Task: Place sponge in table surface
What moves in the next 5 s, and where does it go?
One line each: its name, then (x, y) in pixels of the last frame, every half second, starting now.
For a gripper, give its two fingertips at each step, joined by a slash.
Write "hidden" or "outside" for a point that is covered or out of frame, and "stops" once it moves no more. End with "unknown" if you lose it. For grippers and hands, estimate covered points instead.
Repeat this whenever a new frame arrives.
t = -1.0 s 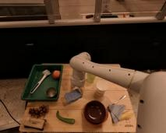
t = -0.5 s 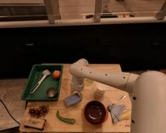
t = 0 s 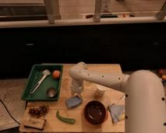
robot's right gripper: (76, 100)/(75, 100) (78, 102)/(74, 101) (82, 103)/(69, 100) (83, 103)/(67, 98) (83, 101)/(67, 97) (84, 99)/(68, 94) (84, 96)/(67, 92) (84, 96)/(68, 91) stops

